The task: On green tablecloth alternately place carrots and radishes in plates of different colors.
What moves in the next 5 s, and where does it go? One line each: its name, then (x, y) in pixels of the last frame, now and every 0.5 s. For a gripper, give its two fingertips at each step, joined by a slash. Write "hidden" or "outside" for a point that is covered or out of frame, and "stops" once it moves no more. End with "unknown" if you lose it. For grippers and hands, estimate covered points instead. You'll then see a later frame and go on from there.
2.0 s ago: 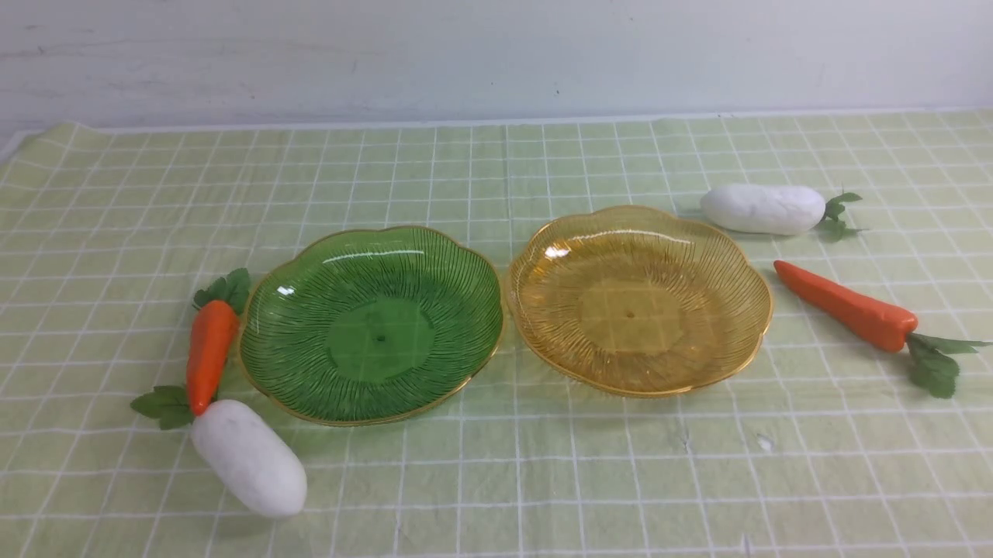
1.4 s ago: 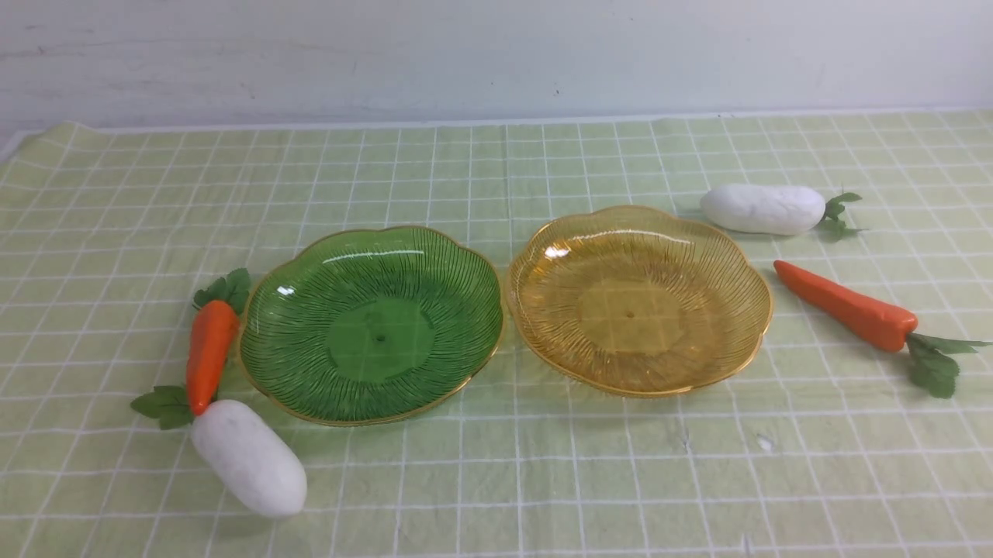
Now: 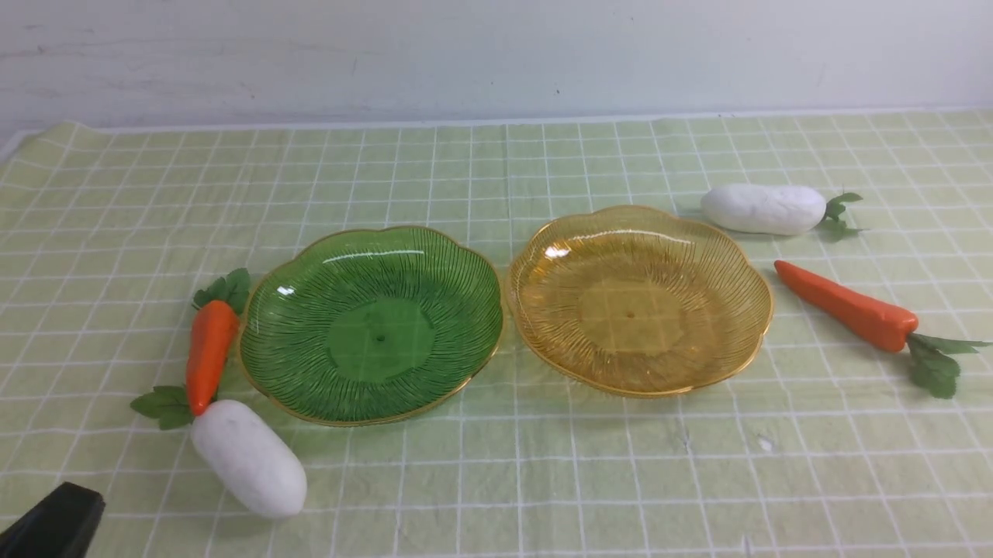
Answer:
white radish: (773, 209) (773, 209) (773, 209) (773, 209) (773, 209) (781, 217) (795, 229) (809, 242) (808, 226) (787, 194) (799, 205)
robot's left gripper: (81, 496)/(81, 496) (153, 446)/(153, 446) (325, 536)/(327, 535) (308, 515)/(335, 510) (302, 515)/(340, 509) (302, 514)/(340, 508) (301, 509)/(339, 502) stops
robot's right gripper: outside outside (949, 295)/(965, 298) (832, 193)/(895, 190) (778, 205)/(833, 180) (757, 172)/(813, 167) (803, 219)/(862, 225) (829, 186)/(887, 176) (819, 260)/(858, 228) (819, 254)/(856, 218) (795, 158)/(847, 183)

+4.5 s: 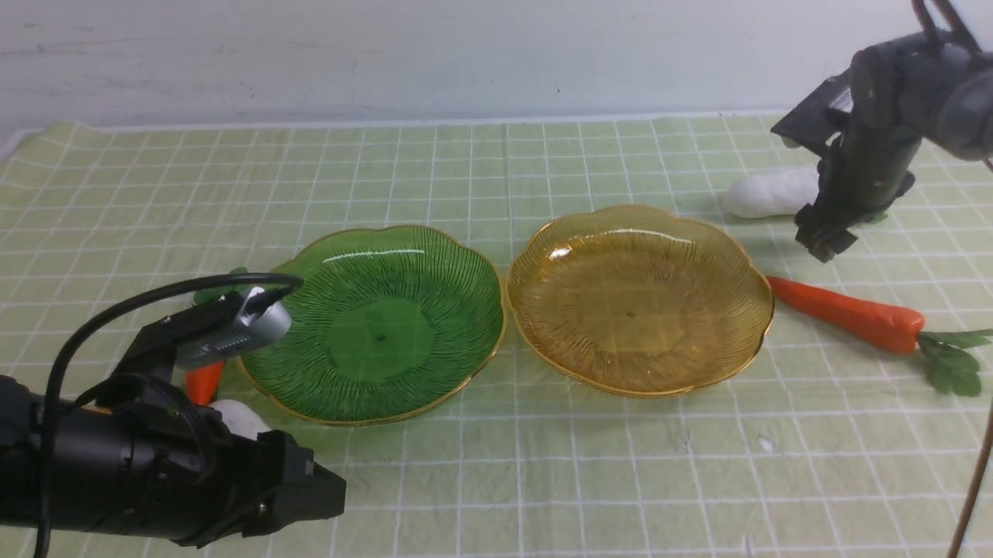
white radish: (787, 194) (799, 205) (793, 200) (794, 200) (855, 115) (743, 192) (654, 258) (657, 274) stops
orange carrot: (874, 324) (874, 324) (878, 321) (892, 308) (870, 324) stops
robot's right gripper: (819, 254)/(856, 218) (795, 158)/(847, 183) (799, 174)/(825, 217) (787, 186)/(810, 226) (845, 72)/(892, 96) (718, 144)/(770, 147) (615, 271)/(663, 259) (638, 183)/(709, 158) (854, 208)/(899, 194) (911, 324)/(912, 323) (861, 318)/(917, 301)

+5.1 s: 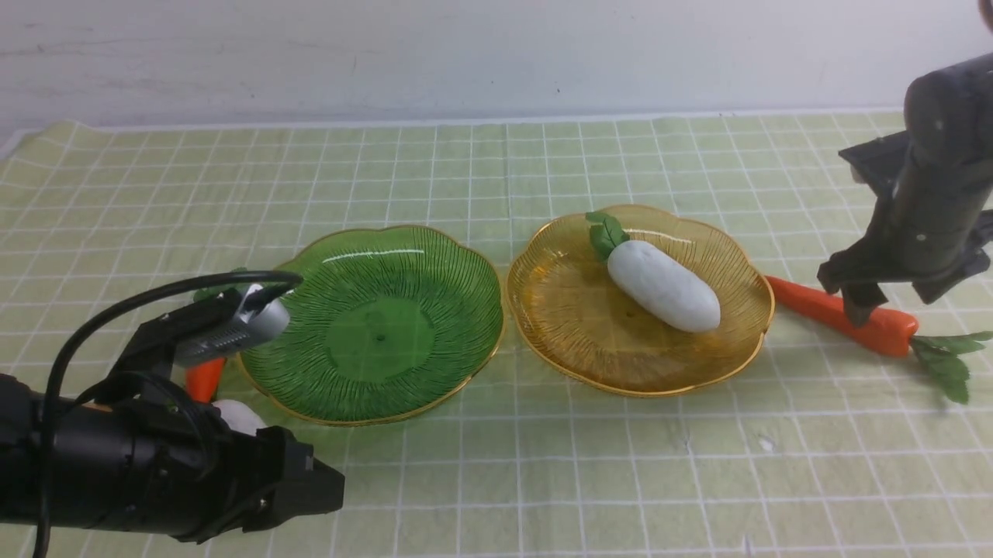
orange carrot: (869, 325) (870, 326) (872, 327) (953, 288) (574, 307) (477, 313) (380, 319) stops
orange carrot: (213, 338) (213, 338) (213, 338) (213, 338) (213, 338) (213, 338) (213, 338) (213, 338) (213, 338) (196, 313) (205, 241)
robot's left gripper: (298, 499)/(336, 493) (301, 453)/(339, 446) (301, 445)/(338, 437) (301, 446)/(339, 439) (216, 364)/(255, 351) (102, 367)/(143, 346) (99, 340)/(139, 318) (127, 325)/(167, 303) (174, 338)/(212, 308) (183, 328)/(203, 311) (252, 241)/(273, 221)
robot's right gripper: (860, 316)/(921, 296) (850, 306)/(911, 283) (853, 344)/(903, 324) (941, 311)/(980, 293) (559, 320)/(592, 310) (391, 312)/(434, 293) (463, 176)/(519, 135) (616, 44)/(618, 43) (746, 308)/(746, 308) (751, 317)/(751, 316) (931, 231)/(931, 231)

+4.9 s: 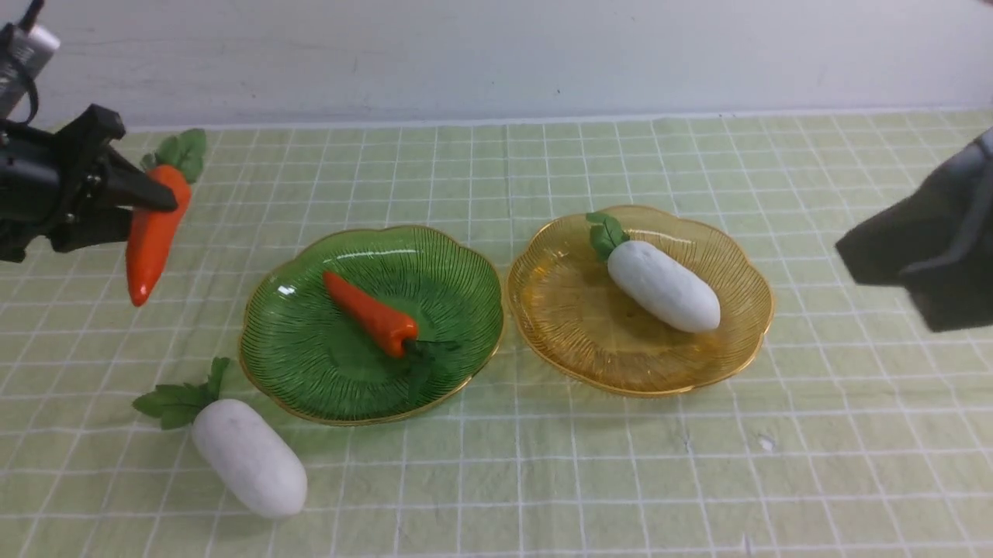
orange carrot: (160, 214) (332, 316) (320, 334) stops
white radish: (239, 450) (239, 450) (239, 450) (239, 450) (243, 450) (200, 448) (183, 273) (519, 268) (586, 301) (616, 317) (612, 319)
robot's left gripper: (174, 224)/(194, 203) (310, 289)/(348, 258) (84, 397)/(149, 378) (156, 456)/(219, 427) (207, 457)/(279, 423) (171, 484)/(231, 464) (150, 251)/(215, 237) (515, 268)/(561, 245) (598, 294)/(645, 269) (561, 277)/(608, 246) (520, 194)/(523, 193)
robot's right gripper: (876, 249)/(876, 249) (949, 226)/(949, 226) (951, 263)/(951, 263) (938, 313)/(938, 313) (938, 313)/(938, 313) (939, 313)/(939, 313) (938, 313)/(938, 313) outside outside outside outside

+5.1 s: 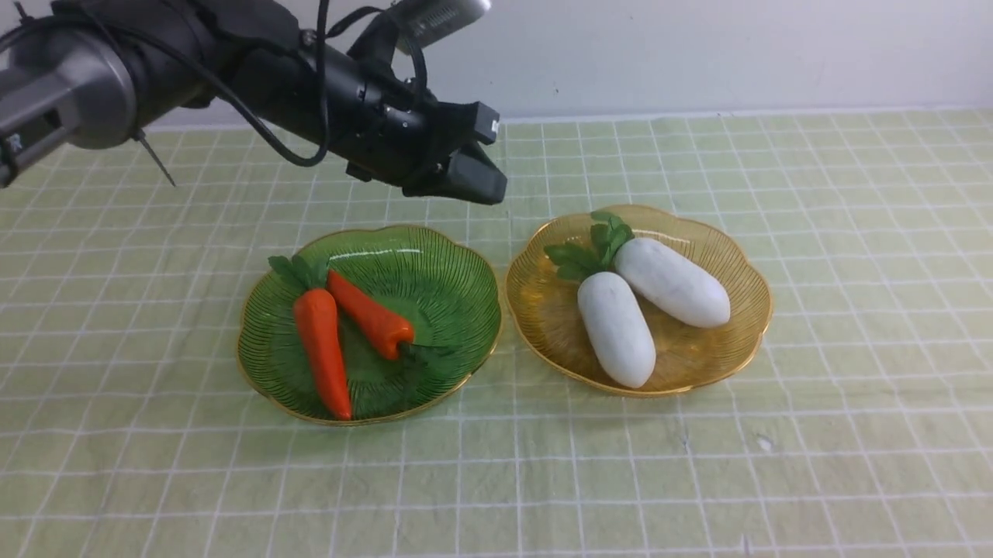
robot's left gripper: (498, 192)/(498, 192) (433, 183)/(433, 183) (425, 185)/(425, 185) (420, 186)/(420, 186) (410, 216)/(410, 216) (410, 204)/(410, 204) (330, 108)/(330, 108) (227, 85)/(227, 85) (225, 83)/(225, 83) (213, 73)/(213, 73) (45, 104)/(45, 104)

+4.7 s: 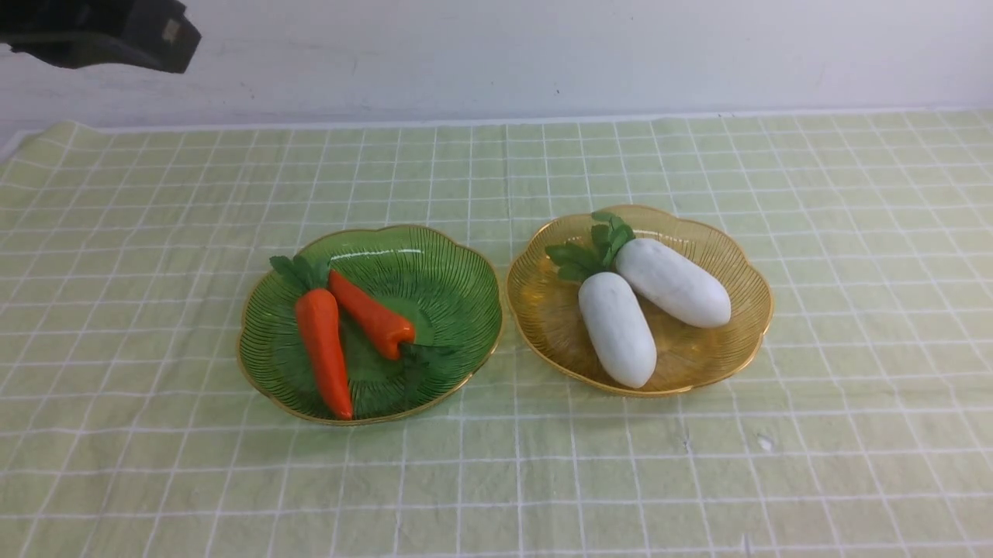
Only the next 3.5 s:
robot's left gripper: (162, 32)/(162, 32) (4, 321)/(4, 321) (64, 464)/(64, 464) (131, 541)/(131, 541) outside outside stops

